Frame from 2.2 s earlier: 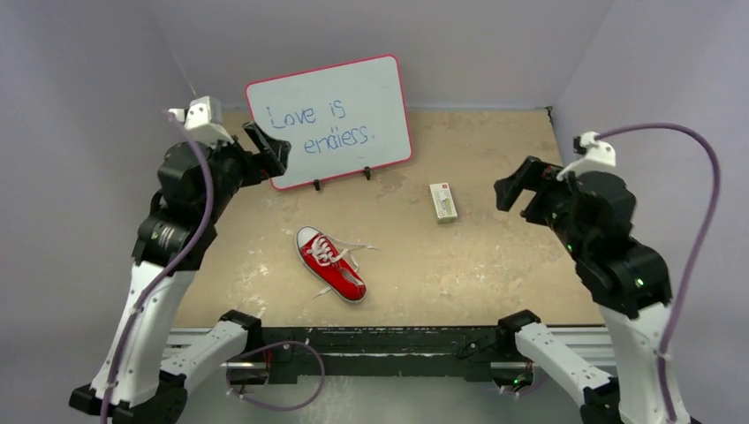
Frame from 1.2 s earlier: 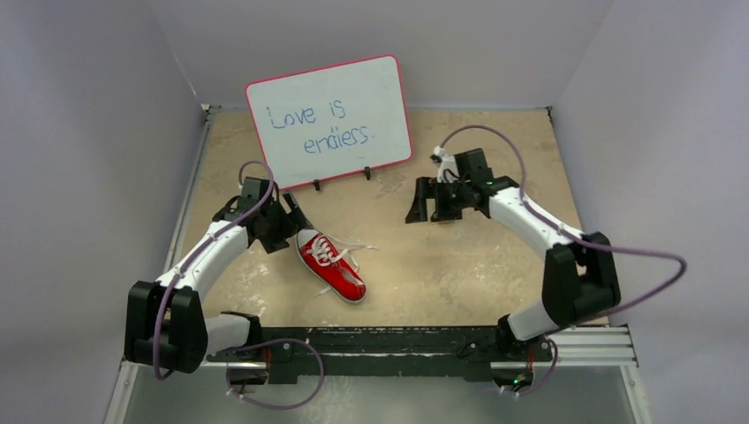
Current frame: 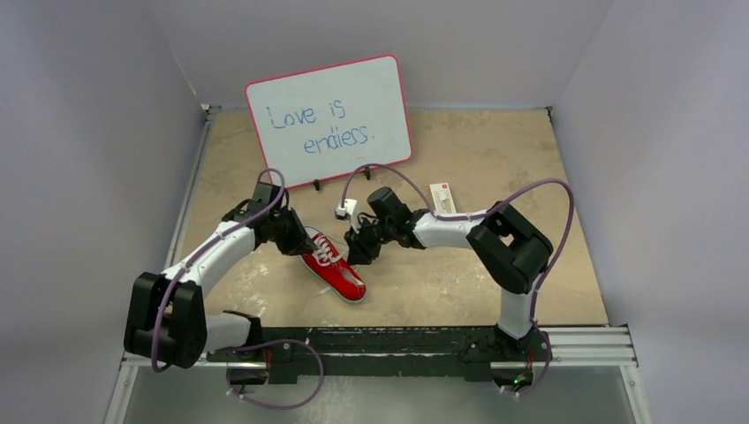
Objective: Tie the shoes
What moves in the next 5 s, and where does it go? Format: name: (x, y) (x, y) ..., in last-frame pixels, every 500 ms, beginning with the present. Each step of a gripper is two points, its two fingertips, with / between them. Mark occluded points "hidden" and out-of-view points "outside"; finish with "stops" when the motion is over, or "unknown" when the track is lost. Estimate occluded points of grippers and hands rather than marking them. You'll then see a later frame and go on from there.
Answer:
red sneaker with white laces: (331, 265) (332, 262) (341, 245) (347, 258) (339, 264) (344, 262) (348, 259) (348, 258) (346, 256) (345, 255) (351, 256)
robot's left gripper: (315, 249)/(317, 247) (316, 249)/(317, 249) (315, 247)/(316, 247) (310, 253)/(312, 252) (309, 264)/(329, 249) (331, 280)/(351, 272) (336, 276)/(340, 275) (339, 270)/(343, 269) (313, 242)/(337, 234) (313, 236)/(331, 222) (315, 250)/(334, 236)
robot's right gripper: (347, 262)/(349, 255) (343, 244)/(346, 241) (380, 202)/(384, 200) (418, 205)/(441, 198) (374, 263)/(389, 250) (364, 271)/(380, 258) (398, 251)/(401, 251) (435, 201)/(464, 196) (380, 252)/(401, 244) (343, 273)/(361, 260) (365, 262)/(367, 261)

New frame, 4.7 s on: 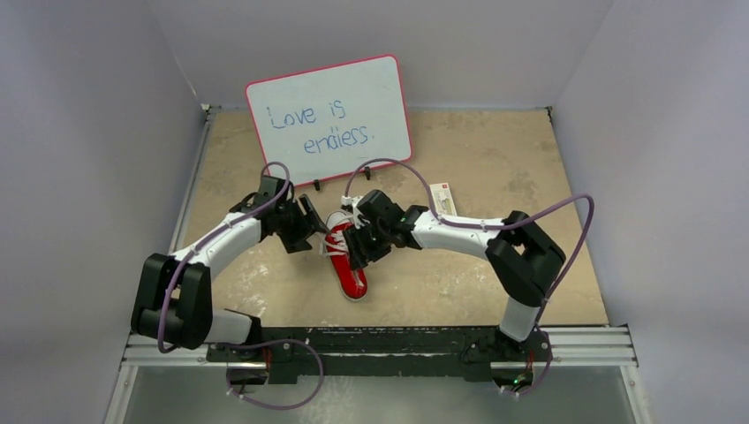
robot's left gripper: (312, 245)/(330, 232) (327, 251)/(347, 238) (335, 238)/(356, 227) (312, 236)/(334, 227) (311, 237)/(332, 227) (311, 236)/(335, 229) (329, 235)/(350, 225) (336, 246)/(344, 241) (352, 251)/(353, 251) (347, 263)/(348, 262) (357, 253)/(358, 253)
robot's right gripper: (352, 267)/(364, 260) (369, 261)/(369, 261) (365, 269)/(377, 262) (378, 234)/(388, 217) (377, 222)/(377, 222) (385, 206)/(385, 206) (393, 218)/(393, 218) (390, 222)/(390, 222) (385, 217)/(385, 217) (383, 210)/(383, 210) (368, 212)/(368, 212)

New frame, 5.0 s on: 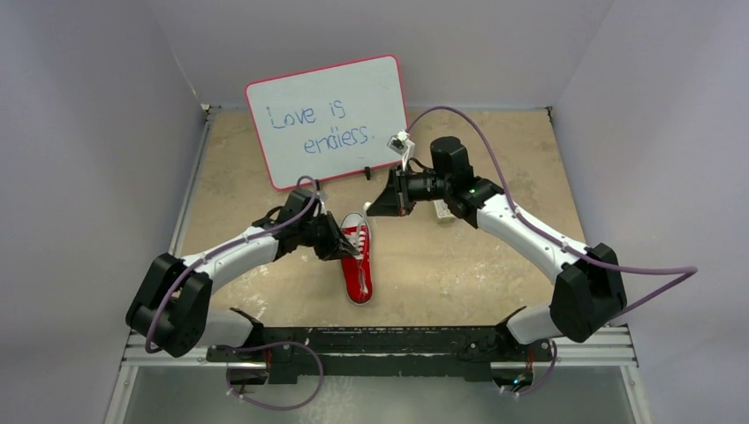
robot's left gripper: (357, 253)/(358, 253) (323, 240)/(348, 231) (315, 232)/(329, 249) (342, 248)/(345, 265) (352, 234)/(355, 248) (355, 232)/(360, 248) (358, 231)/(364, 244) (363, 232)/(363, 234) (359, 241)/(359, 242) (352, 242)/(353, 242) (349, 242)/(350, 242)
robot's right gripper: (367, 212)/(367, 212) (369, 200)/(369, 200) (383, 188)/(383, 188) (382, 190)/(382, 190) (380, 188)/(380, 188) (370, 187)/(370, 187) (367, 194)/(367, 194) (367, 203)/(367, 203) (354, 233)/(354, 233) (348, 244)/(348, 244) (347, 248)/(347, 248)

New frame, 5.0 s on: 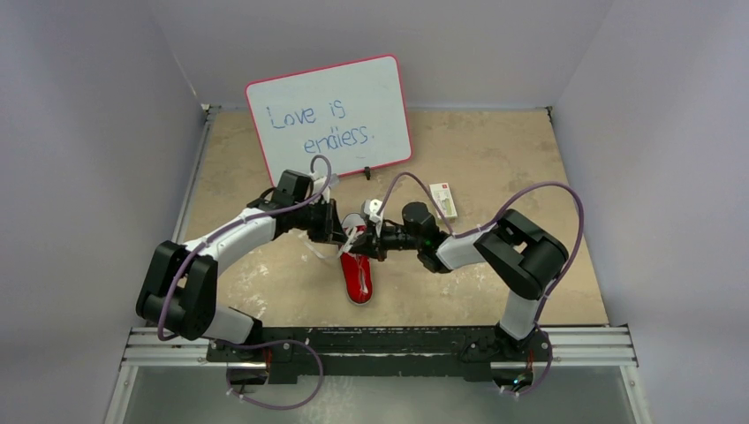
robot's left gripper: (349, 242)/(350, 242) (350, 242)/(351, 241) (346, 244)/(347, 243) (344, 240)/(348, 238) (328, 237)/(334, 236) (331, 234)/(337, 233) (342, 244)/(349, 244) (333, 248)/(342, 248) (342, 253)/(349, 254) (348, 251)/(349, 251) (358, 239)/(359, 239)
robot's right gripper: (348, 248)/(348, 248) (351, 238)/(351, 238) (354, 245)/(354, 245) (351, 243)/(351, 243) (351, 241)/(351, 241) (380, 215)/(380, 215) (378, 210)/(378, 210) (377, 207)/(377, 207) (377, 206)/(377, 206) (375, 201)/(375, 201) (368, 201)/(368, 201)

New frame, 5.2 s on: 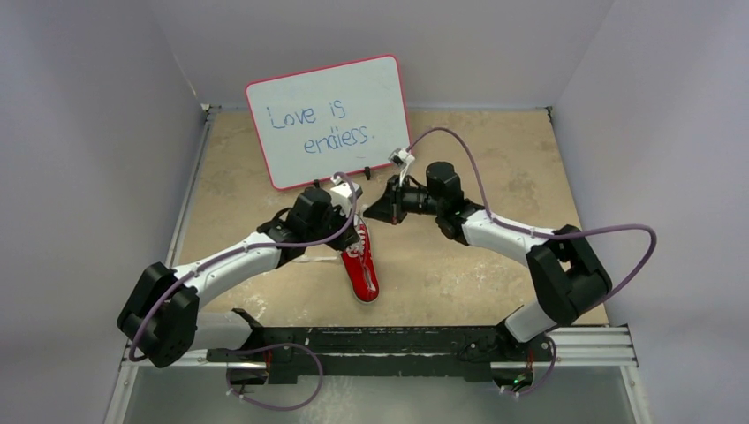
robot's right gripper: (363, 213)/(363, 213) (356, 247)/(356, 247) (354, 237)/(354, 237) (356, 236)/(356, 236) (352, 237)/(352, 237) (352, 239)/(352, 239) (353, 243)/(355, 240) (370, 234)/(374, 228) (359, 243)/(362, 236) (355, 244)/(357, 237) (372, 254)/(380, 246)

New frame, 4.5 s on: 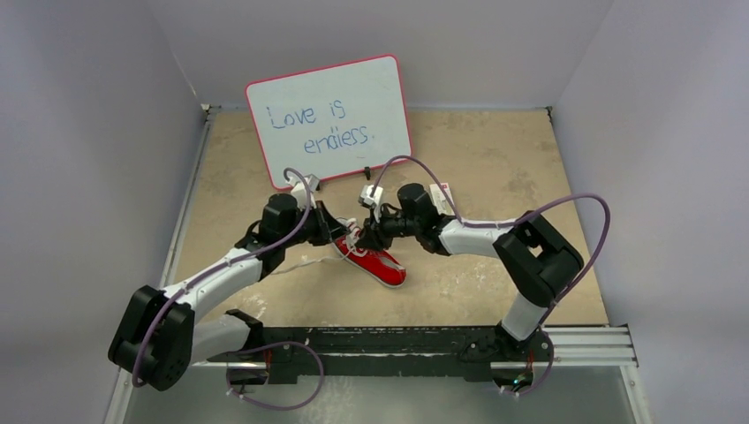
red sneaker with white laces: (369, 254) (361, 259) (352, 263) stops
robot's left gripper: (348, 230)/(349, 230) (347, 237)/(348, 237) (343, 232)/(343, 232) (338, 233)/(339, 233) (335, 245)/(336, 245) (334, 245)/(335, 245) (335, 242)/(336, 242) (337, 235)/(338, 235) (330, 235)/(331, 235) (331, 231)/(331, 230) (328, 237)/(328, 237)
robot's right gripper: (355, 244)/(357, 237) (371, 254)/(380, 245) (358, 271)/(364, 265) (353, 246)/(357, 235) (347, 252)/(349, 244) (343, 256)/(345, 247) (343, 255)/(345, 248) (345, 247)/(345, 247) (350, 239)/(350, 239) (349, 235)/(350, 234) (342, 243)/(345, 234)

